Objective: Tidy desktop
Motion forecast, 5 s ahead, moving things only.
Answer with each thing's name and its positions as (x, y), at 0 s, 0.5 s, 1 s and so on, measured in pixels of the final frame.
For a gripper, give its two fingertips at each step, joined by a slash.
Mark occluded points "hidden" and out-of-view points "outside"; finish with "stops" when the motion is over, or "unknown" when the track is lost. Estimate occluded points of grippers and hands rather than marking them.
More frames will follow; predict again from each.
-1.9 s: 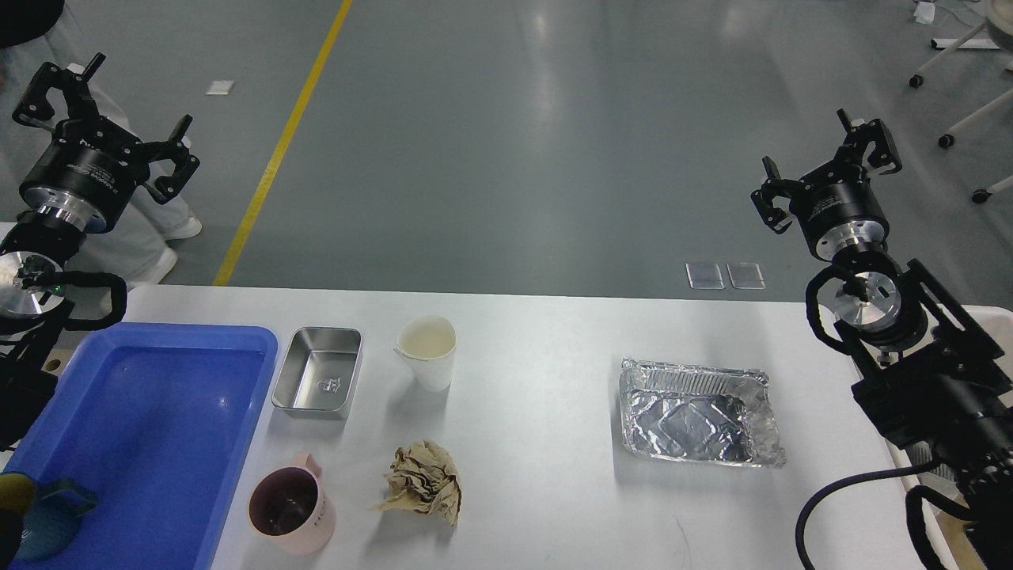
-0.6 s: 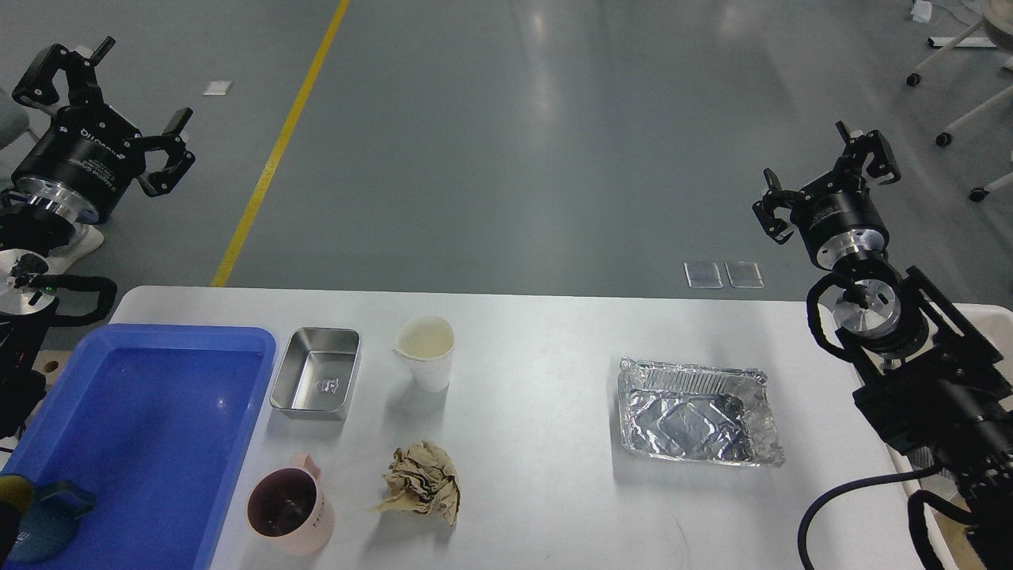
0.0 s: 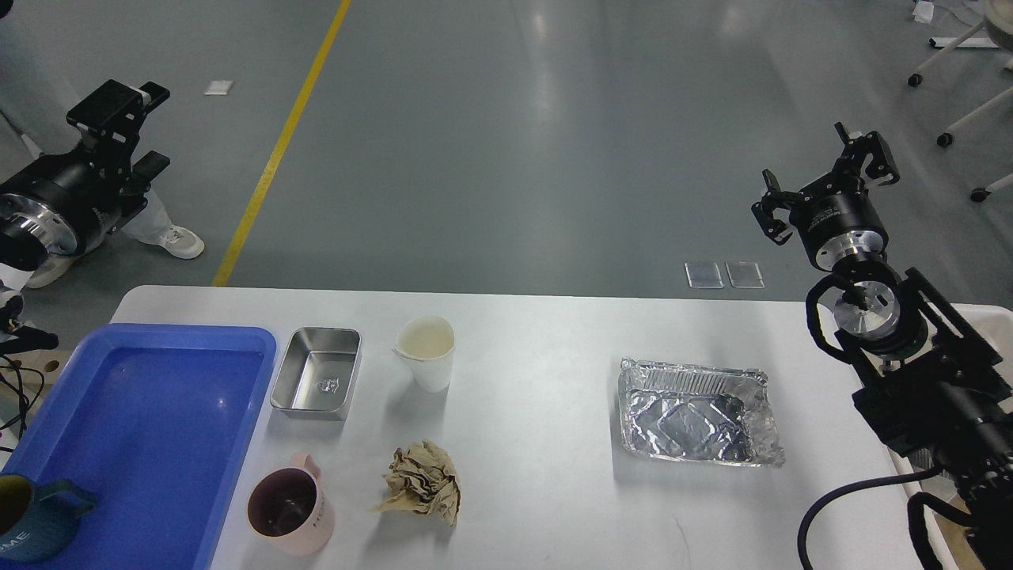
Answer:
pink HOME mug: (291, 507) (291, 507) (291, 507) (291, 507) (291, 507) (291, 507) (291, 507) (289, 511) (286, 515) (229, 398) (161, 287)
robot's left gripper: (160, 87)/(161, 150) (178, 247)/(123, 273) (110, 345)/(39, 353) (188, 372)/(125, 370) (175, 416)/(110, 413) (266, 477)/(208, 471) (299, 490)/(260, 486) (278, 513)/(267, 511) (258, 516)/(258, 516) (202, 382)/(202, 382) (124, 276)/(123, 276)
robot's right gripper: (835, 121)/(770, 164) (833, 127)/(768, 169) (820, 133)/(756, 175) (816, 138)/(754, 180) (806, 147)/(745, 188) (804, 148)/(743, 189) (805, 149)/(745, 191) (807, 150)/(747, 191) (806, 151)/(746, 192) (803, 150)/(742, 191) (797, 150)/(737, 191)

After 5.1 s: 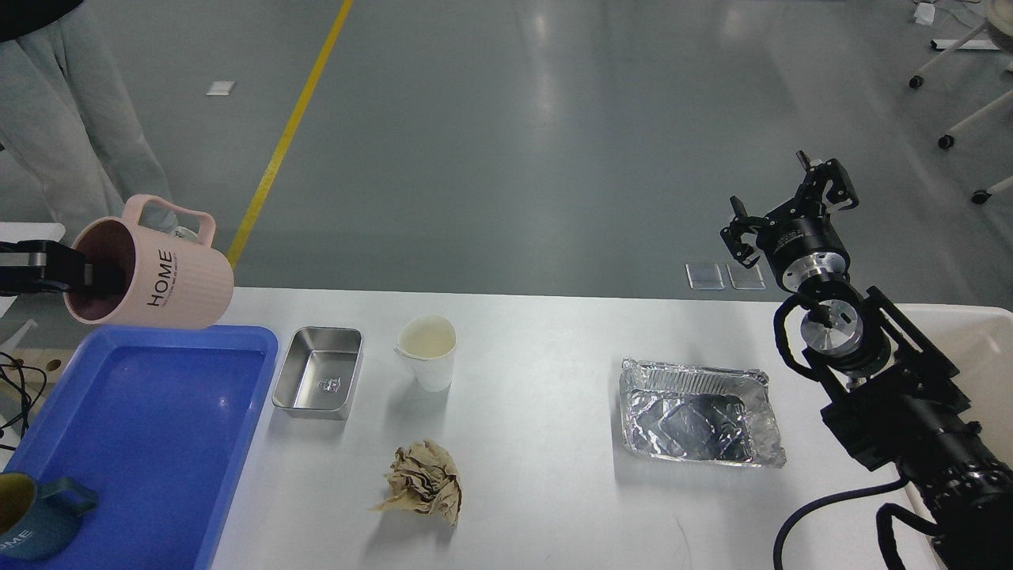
pink HOME mug: (152, 272) (144, 336) (139, 406) (141, 446) (133, 487) (127, 518) (141, 513) (155, 510) stops
robot's left gripper: (119, 274)/(118, 275) (85, 355)/(85, 355) (106, 413)/(106, 413) (122, 457)/(122, 457) (110, 511)/(110, 511) (105, 521)/(84, 524) (130, 490)/(82, 497) (156, 449)/(96, 460) (176, 250)/(139, 288) (122, 112)/(92, 160) (167, 136)/(137, 184)

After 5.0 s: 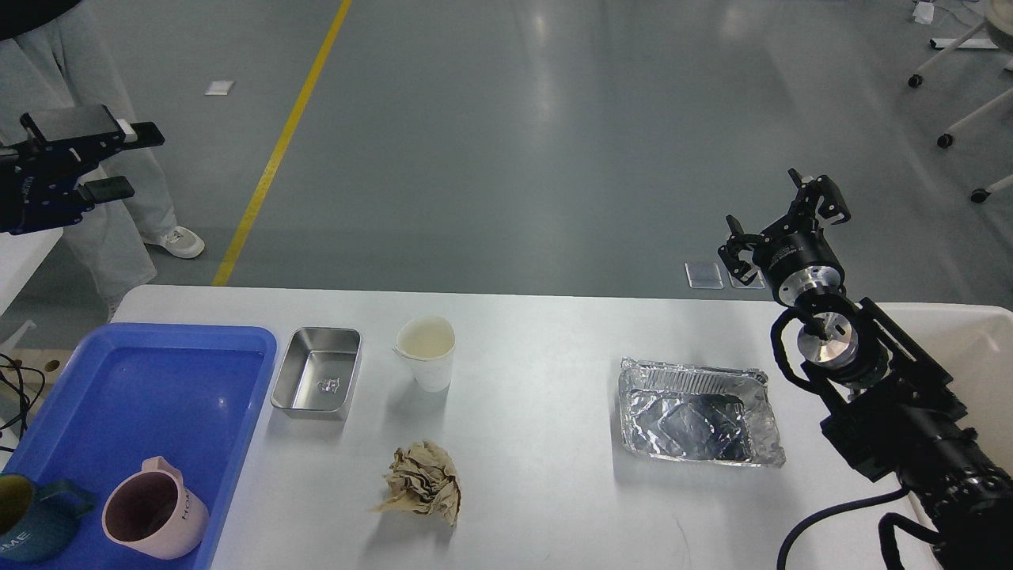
small steel tray: (318, 372) (318, 372) (318, 372) (318, 372) (318, 372) (318, 372) (318, 372) (318, 372) (318, 371) (319, 365) (291, 340)
robot's left gripper: (168, 136)/(137, 184) (224, 225)/(194, 266) (275, 301)/(243, 336) (276, 318)/(241, 349) (296, 334)/(260, 357) (300, 340)/(269, 359) (298, 356)/(270, 370) (291, 363)/(276, 370) (287, 370)/(278, 374) (284, 377)/(284, 377) (255, 350)/(255, 350)
robot's right gripper: (788, 169)/(732, 211) (781, 175)/(728, 218) (773, 182)/(722, 227) (773, 183)/(723, 227) (774, 184)/(724, 229) (775, 182)/(725, 227) (776, 182)/(726, 227) (778, 186)/(729, 231) (785, 179)/(736, 224) stops

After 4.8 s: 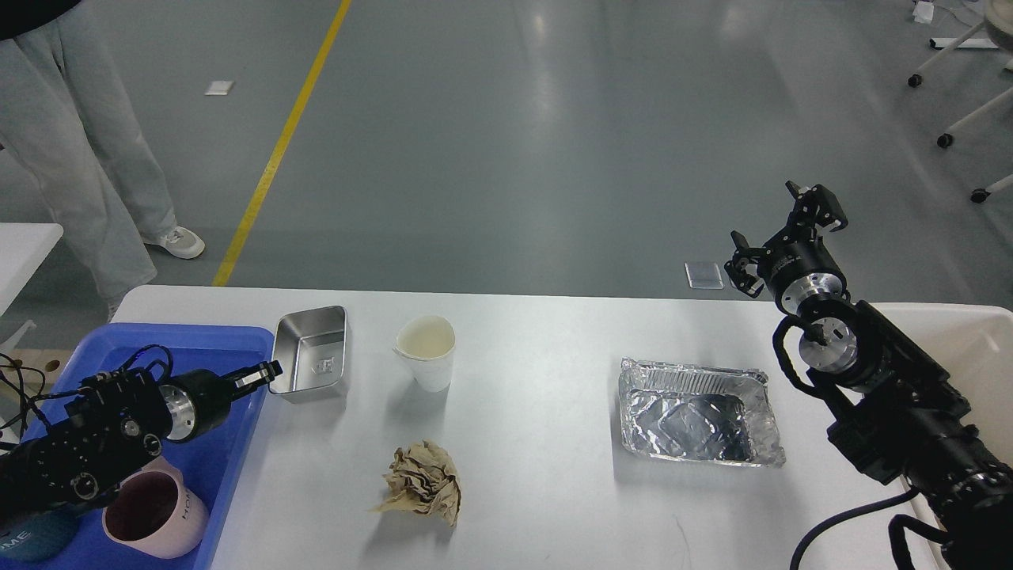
small steel tray: (310, 353) (248, 311) (206, 302) (200, 329) (193, 357) (201, 375) stops
robot's left gripper: (277, 365)/(277, 365) (196, 320)/(196, 320) (162, 310)/(161, 310) (105, 354)/(104, 354) (133, 380)/(131, 380) (172, 375)/(143, 389) (163, 308)/(122, 335) (181, 29)/(176, 80) (113, 55)/(187, 107) (103, 145)/(186, 173) (108, 156)/(192, 180)
robot's right gripper: (787, 181)/(737, 226) (786, 180)/(736, 226) (783, 180)/(734, 225) (784, 189)/(735, 233) (787, 197)/(739, 242) (787, 198)/(739, 243) (786, 196)/(738, 240) (784, 193)/(736, 238) (786, 183)/(737, 229) (762, 171)/(725, 224) (843, 241)/(857, 295)

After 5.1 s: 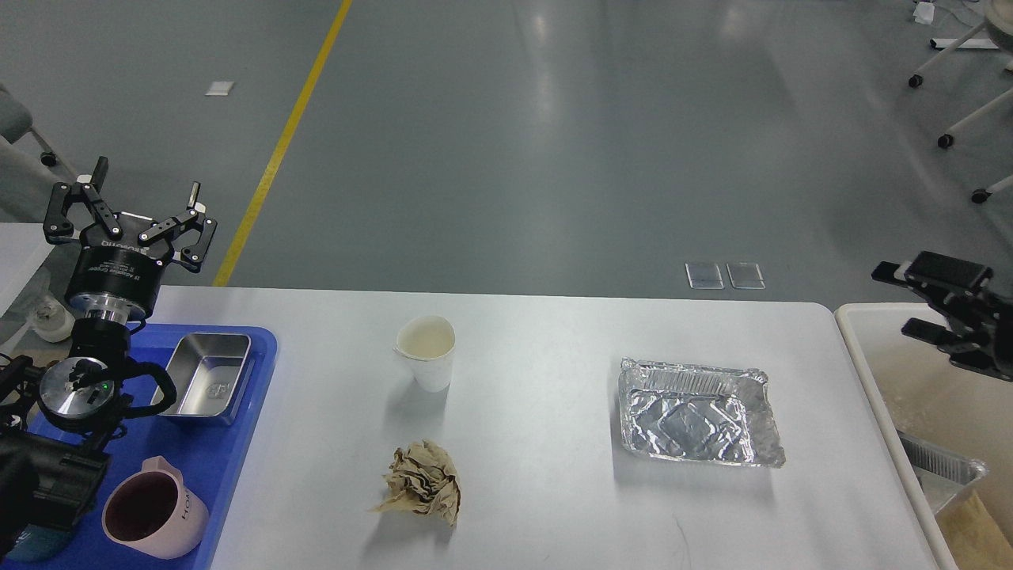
aluminium foil tray: (700, 413) (700, 413) (700, 413) (700, 413) (700, 413) (700, 413) (700, 413) (700, 413) (683, 427) (657, 396) (622, 347)
robot's left gripper: (117, 159)/(199, 183) (122, 177)/(203, 200) (121, 183)/(202, 205) (117, 192)/(198, 215) (106, 193)/(188, 216) (109, 193)/(190, 217) (115, 195)/(195, 220) (115, 193)/(195, 218) (112, 192)/(192, 216) stops
robot's right gripper: (876, 272)/(905, 320) outside (994, 311)/outside (858, 372)/(912, 391) (789, 372)/(840, 383) (750, 375)/(799, 388) (732, 403)/(782, 411) (728, 410)/(752, 412) (728, 424)/(728, 424) (709, 383)/(709, 383) (671, 347)/(671, 347)

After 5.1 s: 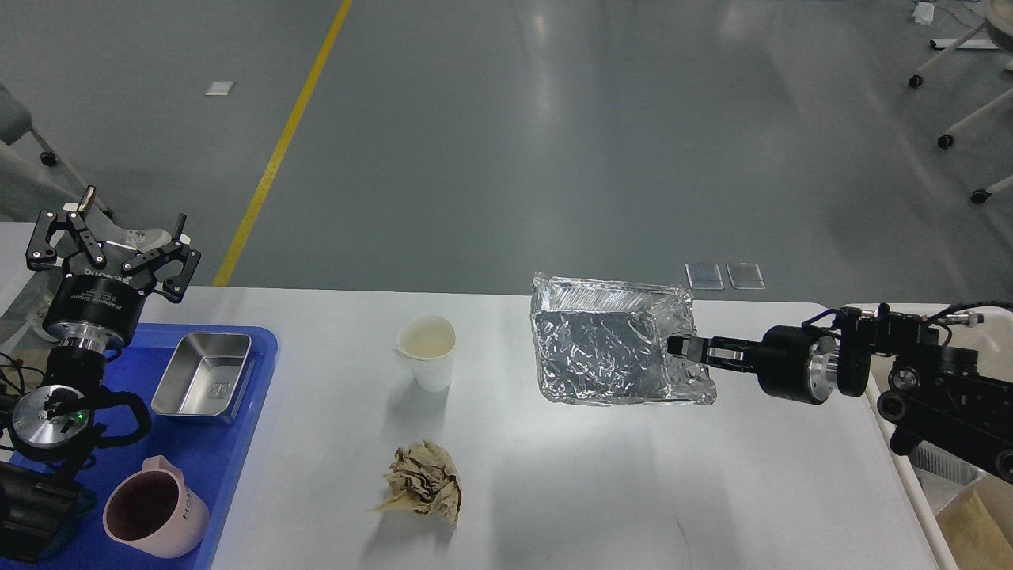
aluminium foil tray: (617, 340) (542, 364) (534, 355) (533, 356) (534, 359) stops
robot's left gripper: (103, 188)/(185, 214) (105, 190)/(185, 218) (67, 165)/(154, 196) (70, 117)/(148, 162) (19, 115)/(77, 167) (23, 187)/(59, 239) (119, 314)/(98, 368) (133, 308)/(79, 338) (114, 239)/(48, 243) (127, 172)/(62, 172) (105, 139)/(32, 140)
robot's right gripper: (666, 342)/(666, 342) (595, 340)/(595, 340) (585, 342)/(585, 342) (586, 345)/(586, 345) (587, 351)/(587, 351) (580, 358)/(580, 358) stops

